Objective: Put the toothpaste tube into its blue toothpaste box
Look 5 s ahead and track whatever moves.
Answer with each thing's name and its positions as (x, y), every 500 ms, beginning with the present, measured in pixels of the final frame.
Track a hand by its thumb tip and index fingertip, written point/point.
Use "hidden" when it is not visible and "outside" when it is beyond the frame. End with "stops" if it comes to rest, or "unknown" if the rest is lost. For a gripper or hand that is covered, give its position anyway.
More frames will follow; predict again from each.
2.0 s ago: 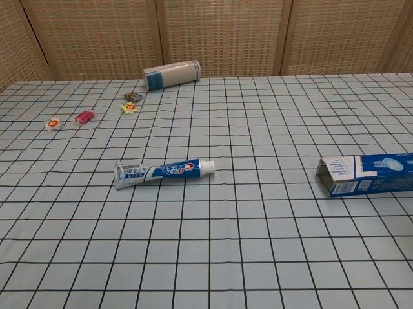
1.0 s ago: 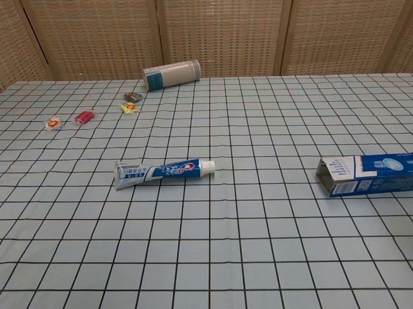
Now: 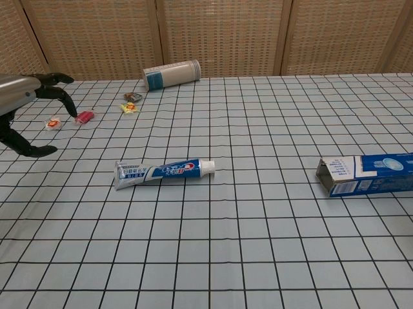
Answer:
blue and white toothpaste tube: (165, 172) (165, 172) (165, 172) (164, 173) (163, 161) (141, 119) (96, 80) (71, 68) (75, 70) (72, 66) (74, 42)
blue toothpaste box: (376, 174) (376, 174) (376, 174) (376, 174) (376, 174) (376, 174) (376, 174) (376, 174) (376, 174) (368, 174) (329, 139)
left robot hand: (57, 149)/(76, 117) (121, 171)/(135, 143) (145, 174)/(157, 149) (157, 180)/(166, 161) (161, 169)/(168, 152) (139, 128)/(146, 108) (92, 89)/(102, 67) (68, 75)/(79, 53) (73, 78)/(83, 55) (70, 73)/(79, 51) (70, 51)/(80, 27)
right robot hand: outside outside outside outside outside outside (412, 158)/(391, 120) (412, 174)/(389, 134) (412, 187)/(394, 153) (395, 191)/(385, 158) (347, 161)/(343, 124)

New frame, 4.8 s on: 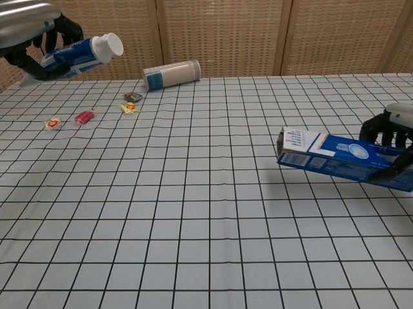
blue and white toothpaste tube: (73, 59) (76, 17) hidden (135, 1) (153, 3) (164, 16) (171, 18) (190, 13) (207, 8) (206, 8) hidden
blue toothpaste box: (350, 160) (297, 108) (283, 88) (287, 86) (278, 85) (277, 82) (277, 83) (269, 77) (263, 67) (267, 55) (277, 44)
left robot hand: (70, 68)/(80, 44) (72, 25)/(79, 1) outside outside (137, 1)/(155, 0) (149, 13)/(172, 7) (158, 15)/(182, 8) outside outside outside outside
right robot hand: (369, 179)/(362, 144) (315, 133)/(314, 95) (301, 113)/(301, 77) (304, 111)/(305, 75) (296, 109)/(297, 74) (294, 106)/(295, 71) (295, 108)/(296, 73) (285, 105)/(290, 71) (275, 100)/(284, 68) (275, 86)/(288, 64) (283, 70)/(299, 55)

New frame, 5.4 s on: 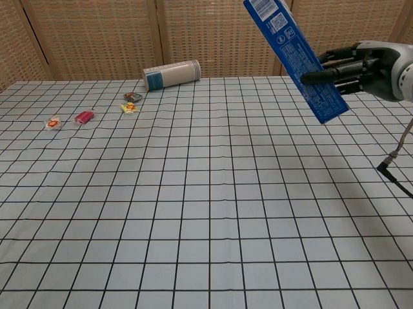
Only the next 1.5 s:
blue toothpaste box: (296, 53) (348, 113) (376, 153) (381, 171)
left robot hand: outside (67, 45)/(97, 9) (35, 79)/(71, 27) (20, 87)/(55, 33)
right robot hand: (301, 79)/(316, 61) (362, 134)/(366, 102) (401, 163)/(392, 127) (412, 166)/(394, 126)

